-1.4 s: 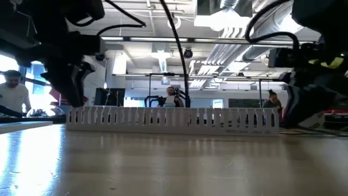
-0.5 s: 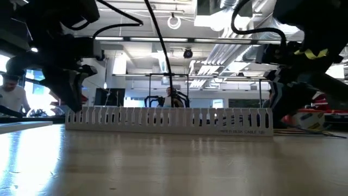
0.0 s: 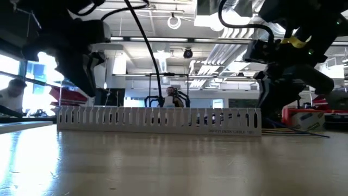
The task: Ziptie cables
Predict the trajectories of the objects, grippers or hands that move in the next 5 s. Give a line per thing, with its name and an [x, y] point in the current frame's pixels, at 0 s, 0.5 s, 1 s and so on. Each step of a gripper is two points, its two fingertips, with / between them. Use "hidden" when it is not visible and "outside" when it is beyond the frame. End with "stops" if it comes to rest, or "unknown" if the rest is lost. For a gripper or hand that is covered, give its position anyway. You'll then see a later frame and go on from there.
gray slotted cable duct: [159, 120] [163, 120] [166, 120] [170, 120] [174, 120] [179, 120] [179, 120] [181, 120] [190, 121] [200, 121] [220, 121]
long gray duct cover: [16, 127] [16, 127] [16, 127] [16, 127] [16, 127] [16, 127] [16, 128] [69, 130] [84, 131] [85, 131] [87, 132]
black zip tie: [153, 57] [150, 57] [147, 57] [145, 57] [148, 57] [151, 57] [151, 57] [152, 57] [156, 57] [161, 57] [193, 57]
bundle of colored cables: [192, 126] [192, 126] [192, 126] [192, 126] [194, 126] [196, 126] [196, 126] [198, 126] [206, 126] [216, 126] [237, 127]
robot's left gripper: [95, 96]/[95, 96] [72, 102]/[72, 102] [70, 112]/[69, 113] [85, 109]/[85, 109] [92, 90]/[91, 90] [36, 83]/[36, 83] outside [140, 33]/[140, 33] [71, 72]/[71, 72] [42, 126]/[42, 126] [73, 89]/[73, 89]
robot's right gripper: [254, 119]/[254, 119] [274, 114]/[266, 112] [280, 139]/[276, 137] [264, 128]/[264, 128] [277, 131]/[273, 130] [266, 72]/[264, 70] [258, 58]/[255, 61] [256, 26]/[249, 36] [177, 77]/[175, 80] [163, 138]/[165, 137] [256, 107]/[255, 106]

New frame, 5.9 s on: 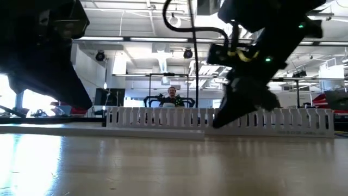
gray slotted cable duct: [220, 121] [184, 113] [182, 120] stops
long gray duct cover: [87, 132] [87, 132] [87, 132] [136, 134] [186, 135] [235, 137] [231, 137] [229, 137] [228, 136] [229, 136] [234, 98]
black zip tie: [196, 57] [173, 50] [169, 57] stops
bundle of colored cables: [238, 127] [202, 120] [197, 125] stops
robot's left gripper: [89, 107]/[89, 107] [96, 103]/[96, 103] [75, 104]/[75, 104] [74, 58]/[74, 58] [76, 55]/[76, 55] [83, 50]/[83, 50] [89, 47]/[89, 47] [95, 64]/[95, 64] [97, 61]/[97, 61] [104, 52]/[104, 52] outside
robot's right gripper: [214, 125]/[214, 122] [177, 104]/[178, 103] [177, 75]/[172, 78] [169, 122]/[170, 121] [244, 147]/[244, 147] [295, 59]/[295, 59] [273, 118]/[256, 118] [251, 129]/[234, 121] [248, 153]/[239, 143] [248, 163]/[243, 156] [238, 81]/[227, 87]

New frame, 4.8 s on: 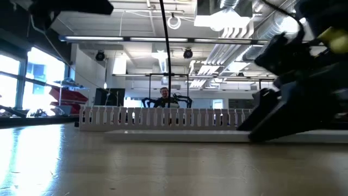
long gray duct cover: [235, 136] [234, 41] [191, 73] [186, 79] [181, 85] [176, 91] [176, 91] [176, 92] [173, 91] stops
black zip tie: [169, 57] [171, 58] [173, 78] stops
robot's left gripper: [113, 10]/[113, 10] outside [114, 29]/[114, 29] [110, 52]/[110, 52] [106, 55]/[106, 55] [97, 70]/[97, 70] [92, 93]/[92, 93] [91, 99]/[91, 99] [92, 91]/[92, 91] [96, 86]/[96, 86] [97, 86]/[97, 86]
robot's right gripper: [250, 138]/[239, 135] [219, 33]/[214, 43] [182, 73]/[182, 76] [167, 89]/[167, 92] [168, 95]/[169, 96] [171, 91]/[171, 95] [171, 91]/[171, 96] [172, 91]/[171, 96] [169, 89]/[169, 93] [173, 91]/[171, 96] [171, 92]/[170, 95]

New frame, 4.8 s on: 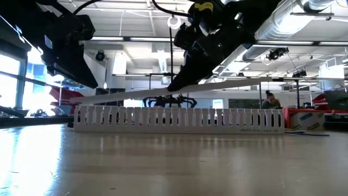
robot's left gripper: [97, 86]/[97, 86] [98, 85]/[98, 85] [101, 87]/[101, 87] [101, 90]/[101, 90] [102, 89]/[102, 89] [104, 88]/[104, 88] [105, 89]/[105, 89] [106, 96]/[106, 96] [111, 94]/[111, 94] stops

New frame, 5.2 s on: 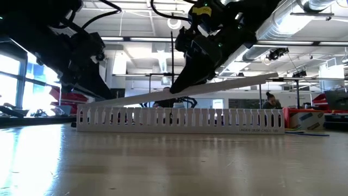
long gray duct cover: [178, 91] [176, 90] [174, 89] [174, 88] [177, 91] [177, 92] [177, 91] [181, 88] [184, 86] [227, 73] [274, 87]
robot's left gripper: [113, 100]/[113, 100] [116, 92]/[116, 92] [114, 99]/[114, 99] [115, 94]/[115, 94] [117, 100]/[117, 100] [117, 102]/[117, 102] [129, 71]/[129, 71] [124, 78]/[124, 78] [128, 74]/[128, 74] [112, 60]/[113, 58] [103, 101]/[104, 100]
robot's right gripper: [172, 91]/[172, 96] [170, 89]/[170, 94] [172, 91]/[172, 95] [170, 86]/[169, 91] [173, 91]/[173, 95] [175, 95]/[174, 98] [172, 92]/[172, 94] [172, 88]/[171, 91] [175, 84]/[175, 88] [218, 78]/[216, 79] [273, 81]/[256, 89]

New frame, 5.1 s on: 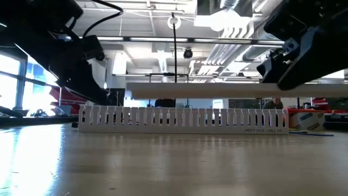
gray slotted cable duct: [183, 120] [184, 120] [210, 121] [234, 124] [234, 124] [234, 124] [235, 124] [237, 124] [244, 125] [251, 126] [251, 126]
long gray duct cover: [283, 91] [271, 78] [276, 58] [266, 54] [245, 56] [229, 81] [227, 84] [231, 87] [239, 103] [261, 103] [261, 103]
black zip tie: [176, 71] [179, 71] [201, 68] [219, 61] [217, 61] [212, 65] [214, 79] [215, 78] hidden [223, 77] [222, 65]
bundle of colored cables: [199, 126] [199, 126] [223, 127] [246, 131] [246, 131] [246, 131] [247, 131] [249, 131] [255, 132] [262, 133] [262, 133]
robot's left gripper: [107, 104]/[108, 102] [120, 121]/[120, 121] [131, 132]/[131, 132] [143, 109]/[142, 107] [149, 15]/[148, 9] [139, 58]/[139, 58] [132, 93]/[132, 93] [130, 97]/[130, 97] [129, 120]/[129, 120] [141, 73]/[141, 73] [119, 93]/[119, 92]
robot's right gripper: [276, 87]/[258, 94] [271, 80]/[252, 89] [281, 53]/[259, 63] [287, 59]/[265, 67] [242, 53]/[230, 64] [223, 77]/[216, 85] [223, 83]/[216, 91] [224, 83]/[217, 92] [232, 104]/[224, 110] [223, 87]/[220, 90] [229, 68]/[225, 71]

